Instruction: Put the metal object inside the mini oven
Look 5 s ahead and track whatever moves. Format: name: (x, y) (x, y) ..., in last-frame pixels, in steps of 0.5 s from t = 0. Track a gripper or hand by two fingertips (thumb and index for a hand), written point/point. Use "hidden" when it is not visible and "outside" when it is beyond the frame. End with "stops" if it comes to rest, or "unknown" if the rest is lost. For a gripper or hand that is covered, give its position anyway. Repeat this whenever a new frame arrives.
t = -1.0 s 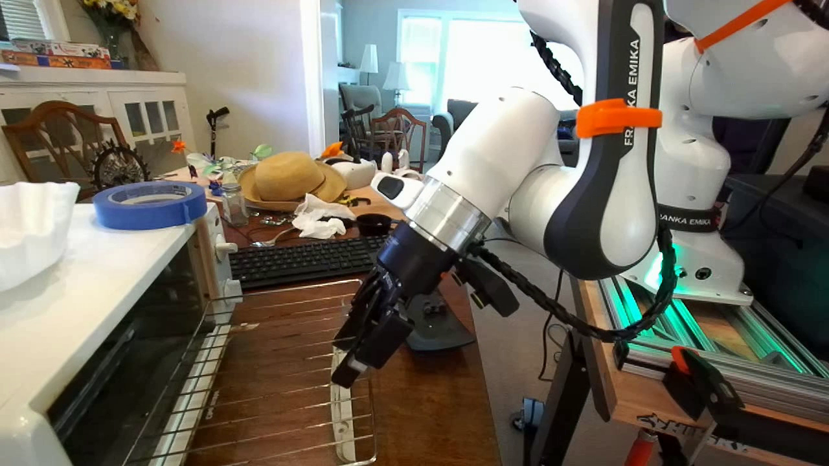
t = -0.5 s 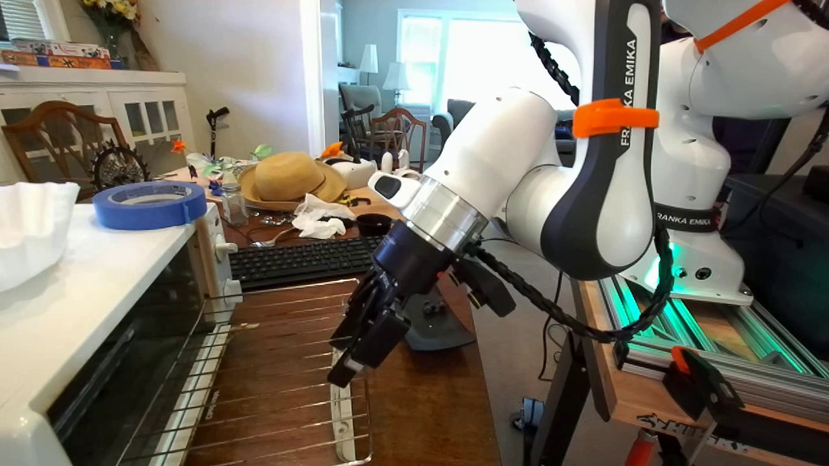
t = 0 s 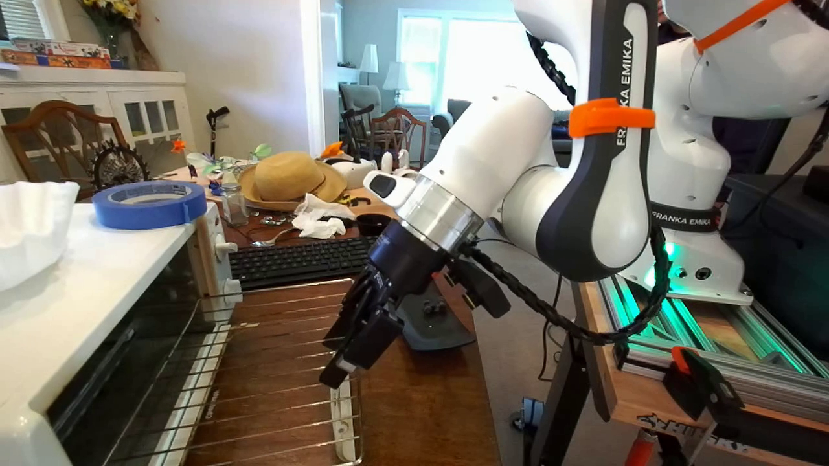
metal wire rack: (254, 365) (233, 369) (208, 372) (179, 375) (146, 381) (119, 384) (95, 387) (69, 389) (50, 393) (42, 400) (33, 407)
white mini oven: (93, 334) (93, 334) (93, 334) (93, 334) (90, 335) (81, 337) (80, 337) (79, 337) (74, 338) (63, 343) (53, 348)
blue tape roll: (150, 205) (150, 205) (150, 205) (150, 205) (149, 205) (144, 205) (144, 205) (142, 205) (136, 206) (122, 208) (109, 210)
white paper coffee filter: (18, 233) (18, 233) (18, 233) (18, 233) (16, 233) (10, 234) (10, 234) (9, 234) (7, 235) stops
human hand: outside outside outside (605, 89)/(599, 99) (608, 85)/(602, 94) (610, 79)/(603, 89) (609, 76)/(602, 87) (609, 81)/(602, 92) (612, 81)/(605, 91) (620, 73)/(613, 83) (629, 65)/(621, 75)
gripper: (328, 350)/(328, 384) (313, 359)/(311, 394) (290, 360)/(285, 395) (264, 365)/(257, 401) (231, 374)/(220, 414) (207, 373)/(192, 414) (185, 375)/(168, 418) (153, 379)/(130, 423) (115, 385)/(87, 432) (93, 392)/(62, 442) (103, 388)/(63, 464)

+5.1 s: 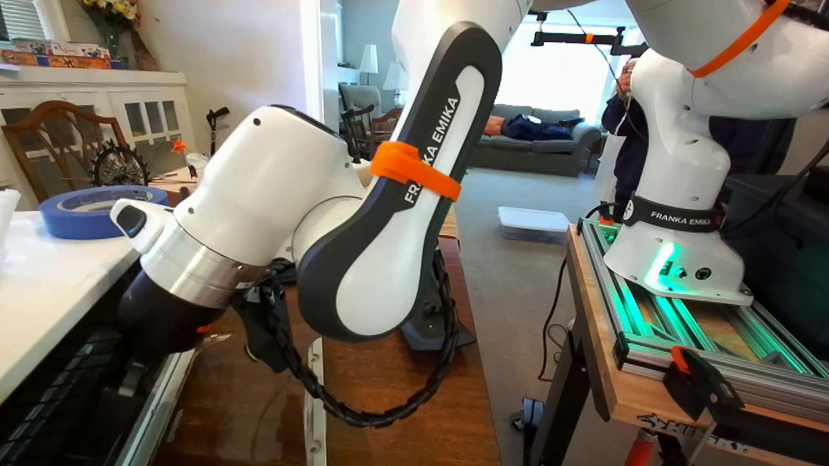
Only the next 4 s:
metal wire rack: (31, 409) (50, 409) (62, 409) (49, 410) (27, 413) (20, 415) stops
white mini oven: (50, 349) (47, 354) (44, 357) (44, 357) (42, 357) (37, 356) stops
human hand: (631, 63)/(623, 73) (628, 65)/(621, 75) (626, 67)/(620, 77) (624, 75)/(617, 85) (617, 85)/(610, 95) (619, 83)/(613, 93) (620, 82)/(615, 92) outside outside
gripper: (100, 396)/outside (132, 403)/(110, 464) (157, 399)/(135, 462) (145, 398)/(122, 461) (99, 404)/outside (73, 408)/outside (65, 391)/outside (66, 380)/outside (246, 266)/(205, 320)

